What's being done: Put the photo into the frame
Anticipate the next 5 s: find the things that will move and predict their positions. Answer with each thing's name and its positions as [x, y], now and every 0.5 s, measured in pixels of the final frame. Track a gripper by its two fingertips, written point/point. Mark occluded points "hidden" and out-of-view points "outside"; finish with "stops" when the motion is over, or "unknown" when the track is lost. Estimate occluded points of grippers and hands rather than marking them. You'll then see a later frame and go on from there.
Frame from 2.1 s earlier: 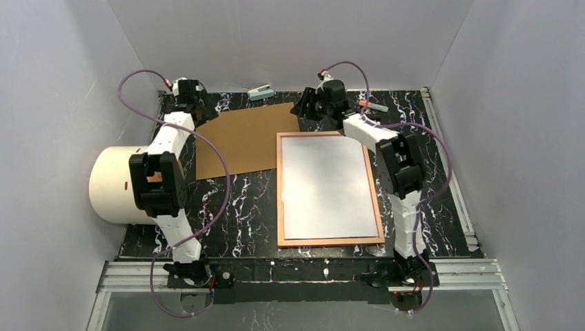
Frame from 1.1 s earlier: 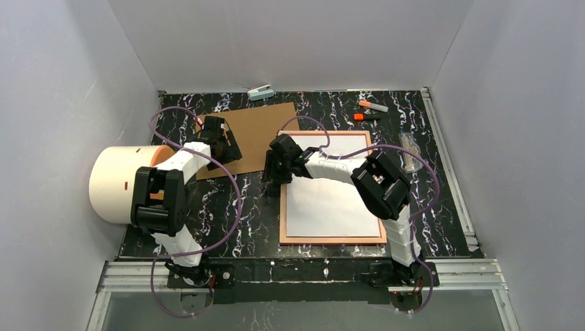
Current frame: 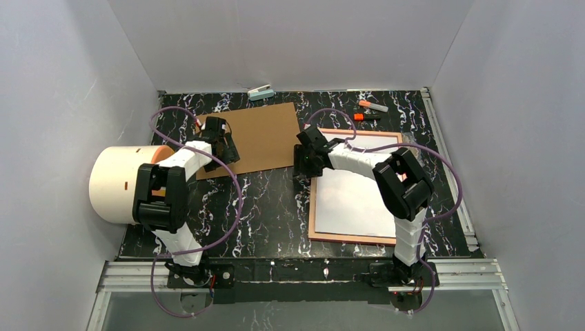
brown backing board: [250, 139] [250, 139] [250, 139] [250, 139] [250, 137] [253, 139] [263, 148] [268, 150] [272, 152] stops
robot's left gripper: [215, 168]/[233, 161] [202, 151]/[225, 141] [190, 163]/[211, 153] [193, 166]/[213, 153] [196, 165]/[215, 152] [200, 164]/[219, 150] [212, 169]/[231, 157] [218, 172]/[237, 161] [225, 173]/[244, 163] stops
robot's right gripper: [295, 175]/[307, 176] [292, 148]/[308, 150] [289, 140]/[308, 143] [286, 139]/[304, 143] [291, 143]/[302, 147] [291, 136]/[300, 139] [308, 157]/[313, 160] [314, 165]/[316, 166] [320, 157]/[327, 161] [317, 151]/[326, 157] [319, 154]/[322, 158]

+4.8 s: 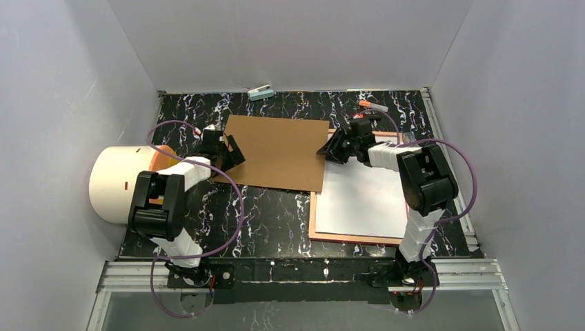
brown backing board: [272, 152] [273, 147] [275, 148] [267, 137] [260, 131] [251, 145] [242, 158] [240, 149] [244, 137] [236, 141] [235, 150]
robot's left gripper: [226, 173]/[244, 163] [226, 172]/[244, 162] [226, 172]/[244, 161] [225, 155]/[247, 140] [210, 132]/[228, 109] [201, 132]/[214, 105] [217, 147]/[219, 143] [218, 131]/[219, 130] [228, 112]/[229, 111] [216, 121]/[217, 121] [216, 132]/[218, 132]
robot's right gripper: [317, 153]/[322, 157] [310, 147]/[313, 151] [306, 159]/[306, 159] [302, 144]/[302, 144] [295, 144]/[295, 144] [286, 166]/[286, 166] [285, 179]/[285, 179] [276, 209]/[283, 188] [287, 182]/[304, 169] [311, 187]/[321, 186] [312, 186]/[317, 186]

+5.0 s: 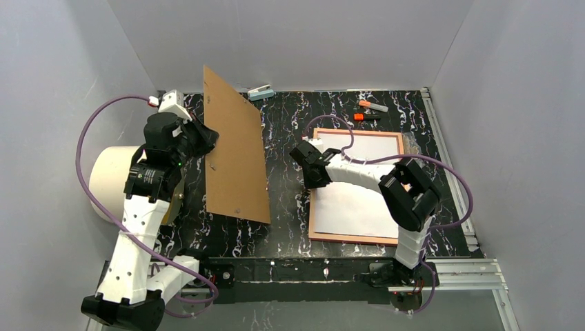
brown backing board: [235, 151] [231, 154] [224, 157] [229, 149] [253, 127] [263, 110] [269, 94] [274, 81] [281, 85] [289, 94] [288, 101]
wooden picture frame with white sheet: [360, 186] [346, 181] [322, 182] [307, 181] stops
robot's left gripper: [216, 133]/[218, 132] [215, 134]/[216, 134] [206, 135]/[208, 135] [204, 134]/[205, 133] [228, 112]/[230, 112] [242, 80]/[243, 80] [240, 84]/[241, 84] [236, 84]/[236, 83] [238, 82]/[238, 81] [243, 84]/[243, 84] [243, 95]/[243, 94]
robot's right gripper: [312, 186]/[316, 185] [305, 189]/[307, 188] [269, 186]/[272, 186] [253, 182]/[266, 182] [299, 138]/[318, 143] [323, 128]/[335, 135] [328, 124]/[343, 131] [340, 104]/[355, 111] [336, 102]/[344, 104] [338, 105]/[337, 105] [337, 110]/[337, 110]

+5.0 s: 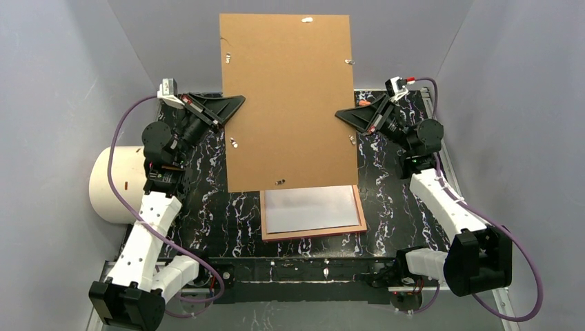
brown backing board: [288, 101] [293, 135] [301, 145] [307, 157] [310, 169] [309, 170] stops
robot's left gripper: [243, 97]/[243, 96] [250, 131]/[251, 125] [249, 151]/[256, 136] [239, 178]/[254, 160] [247, 184]/[257, 173] [252, 186]/[259, 179] [257, 185]/[262, 181] stops
robot's right gripper: [336, 111]/[336, 111] [334, 138]/[334, 138] [340, 145]/[340, 145] [343, 154]/[343, 154] [342, 167]/[342, 167] stops

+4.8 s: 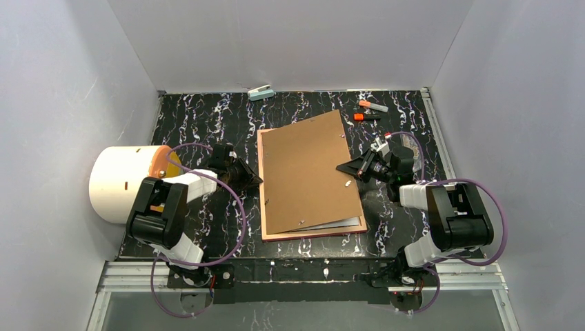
brown backing board: [307, 172] [307, 174] [307, 179] [307, 179] [307, 180] [307, 180] [307, 181] [307, 181] [306, 181] stops
robot's right gripper: [338, 166]/[338, 166] [337, 169]/[337, 169] [335, 169]/[342, 177] [338, 168]/[349, 177] [344, 174]/[350, 179] [345, 173]/[354, 180] [350, 171]/[361, 179] [354, 175]/[359, 178] [351, 175]/[357, 178] [346, 175]/[353, 178] [346, 181]/[350, 183]

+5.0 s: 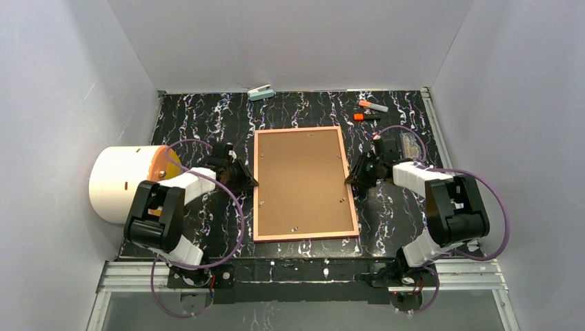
robot's left gripper: [255, 186]/[258, 184] [252, 200]/[254, 198] [252, 202]/[254, 201] [252, 203]/[254, 201] [252, 202]/[254, 201] [252, 202]/[254, 202] [252, 202]/[253, 202] [252, 202]/[253, 201] [250, 205]/[252, 203] [251, 202]/[256, 199] [254, 200]/[257, 199]
robot's right gripper: [346, 181]/[350, 183] [343, 182]/[354, 187] [310, 185]/[314, 187] [272, 207]/[272, 207] [263, 210]/[263, 210] [260, 206]/[260, 206] [258, 205]/[258, 205] [255, 202]/[256, 202] [259, 189]/[262, 190] [269, 191]/[273, 192] [272, 191]/[277, 192]

